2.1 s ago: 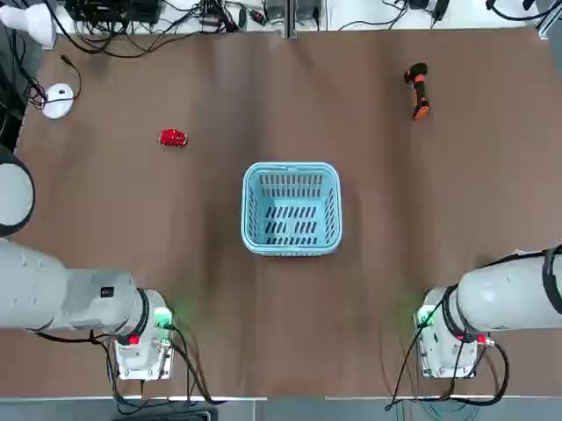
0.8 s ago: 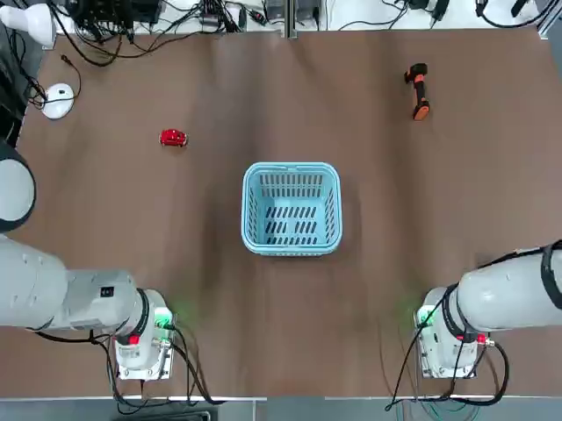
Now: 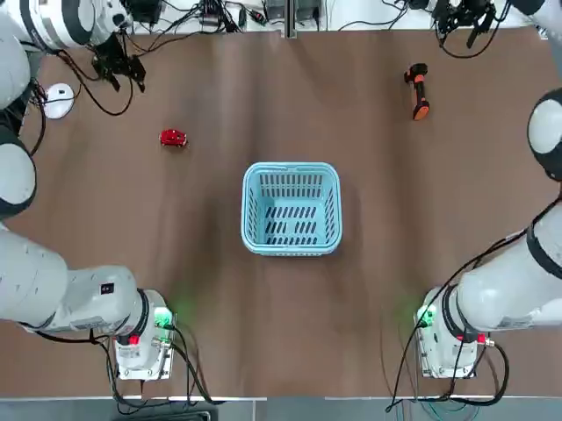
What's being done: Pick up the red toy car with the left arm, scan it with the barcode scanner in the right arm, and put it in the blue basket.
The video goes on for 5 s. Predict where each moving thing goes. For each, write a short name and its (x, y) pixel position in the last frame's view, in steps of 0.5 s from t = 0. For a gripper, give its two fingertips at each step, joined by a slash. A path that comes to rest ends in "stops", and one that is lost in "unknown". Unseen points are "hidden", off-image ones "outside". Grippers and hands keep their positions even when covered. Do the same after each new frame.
red toy car: (173, 138) (173, 138) (173, 138) (173, 138) (173, 138) (173, 138) (174, 138) (182, 130) (195, 115) (207, 98) (219, 74)
black and orange barcode scanner: (419, 90) (419, 90) (419, 90) (419, 90) (419, 90) (418, 91) (417, 92) (417, 92) (416, 93) (414, 93) (402, 90)
left gripper: (118, 90)/(143, 91) (129, 125)/(151, 109) (144, 139)/(160, 116) (153, 144)/(165, 120) (162, 146)/(171, 122) (166, 151)/(173, 126) (166, 151)/(172, 129) (175, 141)/(180, 121) (189, 125)/(193, 106) (202, 107)/(206, 88) (212, 84)/(216, 64)
right gripper: (441, 45)/(469, 47) (423, 67)/(448, 69) (411, 82)/(435, 82) (408, 90)/(428, 89) (409, 94)/(425, 93) (411, 93)/(424, 92) (412, 93)/(423, 93) (411, 94)/(422, 93) (411, 94)/(421, 94) (408, 94)/(419, 93) (397, 90)/(408, 91)

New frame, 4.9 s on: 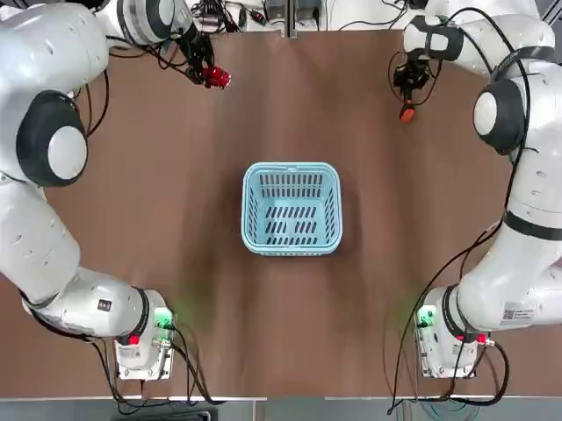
red toy car: (215, 77) (234, 63) (258, 56) (269, 62) (272, 63) (273, 64) (275, 65) (277, 67) (284, 78) (295, 130) (301, 170)
black and orange barcode scanner: (407, 91) (385, 83) (365, 71) (346, 62) (338, 61) (325, 69) (322, 71) (333, 65) (371, 48) (410, 44) (442, 39)
left gripper: (208, 87)/(212, 67) (227, 75)/(231, 53) (250, 69)/(254, 46) (260, 76)/(263, 53) (264, 76)/(267, 54) (265, 77)/(268, 55) (266, 78)/(269, 56) (268, 80)/(271, 58) (274, 90)/(278, 69) (284, 141)/(288, 121) (290, 180)/(294, 162)
right gripper: (401, 91)/(412, 92) (379, 84)/(391, 87) (359, 68)/(371, 74) (340, 61)/(353, 60) (333, 61)/(345, 57) (321, 70)/(333, 65) (317, 72)/(330, 67) (329, 66)/(341, 61) (366, 49)/(378, 44) (405, 45)/(417, 42) (436, 38)/(449, 37)

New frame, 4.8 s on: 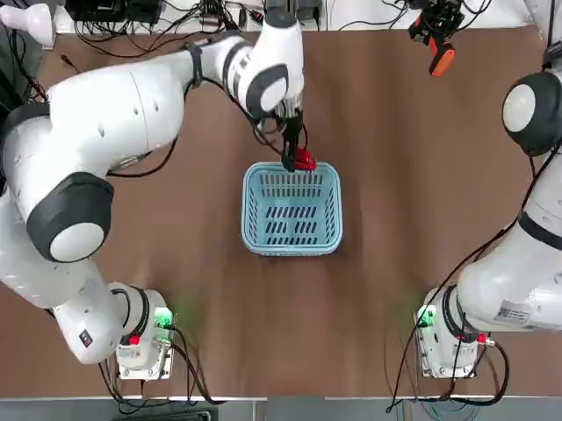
red toy car: (301, 160) (300, 184) (298, 202) (295, 210) (295, 212) (296, 214) (294, 220) (293, 227) (292, 227) stops
black and orange barcode scanner: (434, 42) (454, 34) (460, 42) (446, 73) (438, 89) (431, 101) (430, 104) stops
left gripper: (291, 171)/(294, 153) (290, 195)/(294, 176) (288, 213)/(292, 194) (285, 221)/(289, 203) (286, 223)/(289, 205) (286, 224)/(290, 206) (286, 227)/(290, 207) (286, 230)/(290, 208) (287, 212)/(291, 190) (283, 176)/(288, 153) (257, 127)/(268, 97)
right gripper: (429, 42)/(441, 40) (448, 32)/(461, 32) (454, 39)/(467, 40) (440, 72)/(453, 72) (432, 89)/(444, 89) (425, 101)/(437, 101) (423, 104)/(436, 103) (421, 107)/(434, 106) (419, 101)/(438, 101) (420, 85)/(445, 86) (434, 56)/(460, 57)

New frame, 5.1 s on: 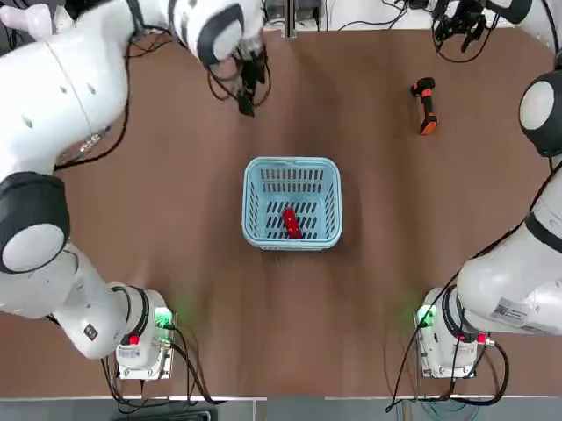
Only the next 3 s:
left gripper: (252, 117)/(263, 86) (195, 78)/(218, 54) (146, 40)/(173, 19) outside outside outside outside
right gripper: (437, 50)/(463, 51) (452, 27)/(481, 26) (470, 6)/(502, 3) outside outside outside outside

